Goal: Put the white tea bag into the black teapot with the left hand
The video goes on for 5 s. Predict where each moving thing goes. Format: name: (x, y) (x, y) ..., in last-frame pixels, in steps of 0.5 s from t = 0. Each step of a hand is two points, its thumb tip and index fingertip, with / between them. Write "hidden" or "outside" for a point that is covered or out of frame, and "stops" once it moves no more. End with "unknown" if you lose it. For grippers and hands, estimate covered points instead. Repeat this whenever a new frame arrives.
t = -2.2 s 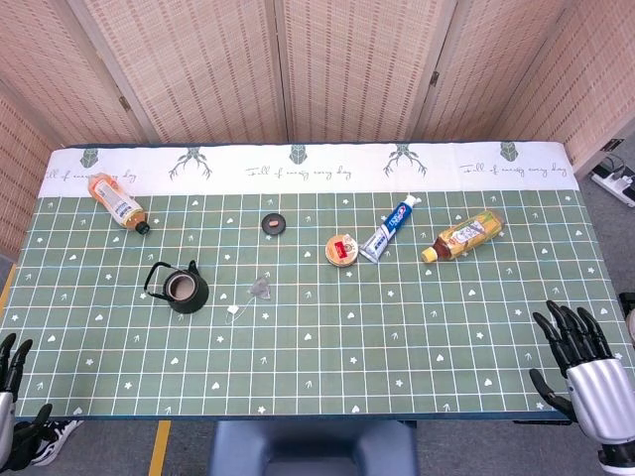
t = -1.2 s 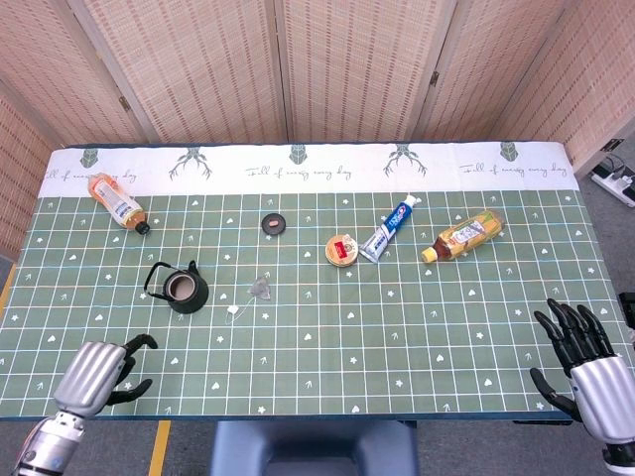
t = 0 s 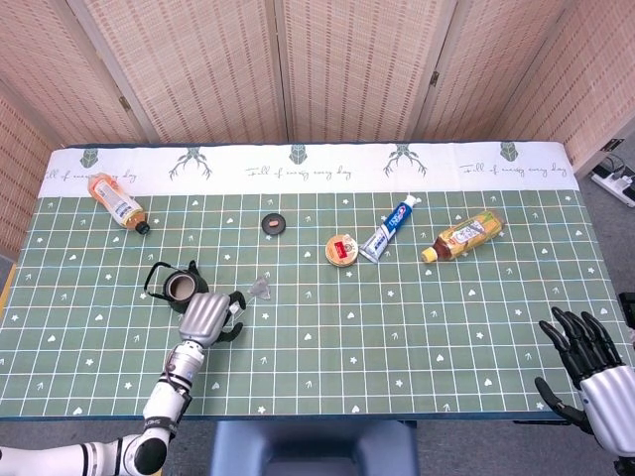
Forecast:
white tea bag: (260, 289) (260, 289) (260, 289) (260, 289) (260, 289) (260, 289) (252, 291) (216, 293) (184, 286) (167, 291) (165, 292)
left hand: (241, 324)/(244, 306) (239, 321)/(242, 304) (236, 317)/(238, 302) (234, 315)/(235, 304) (230, 318)/(230, 311) (226, 316)/(224, 311) (222, 305)/(221, 299) (211, 279)/(210, 273) (181, 258)/(180, 252) (166, 255)/(165, 248) (165, 257)/(164, 250)
right hand: (538, 379)/(542, 322) (542, 376)/(547, 318) (543, 377)/(548, 320) (542, 377)/(547, 319) (541, 376)/(545, 319) (538, 377)/(543, 320) (539, 379)/(543, 322) (538, 379)/(542, 322) (537, 373)/(541, 315) (536, 367)/(540, 310) (535, 366)/(539, 309)

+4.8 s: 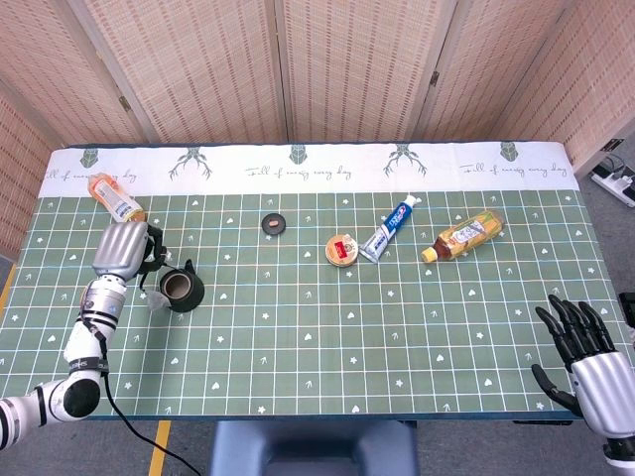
white tea bag: (157, 299) (179, 280) (179, 285) stops
left hand: (165, 257)/(164, 250) (165, 258)/(165, 251) (172, 291)/(173, 284) (200, 338)/(203, 301) (193, 344)/(190, 282) (170, 343)/(171, 283) (171, 343)/(173, 284) (177, 346)/(178, 289) (179, 345)/(179, 289) (172, 337)/(172, 276) (113, 363)/(99, 295)

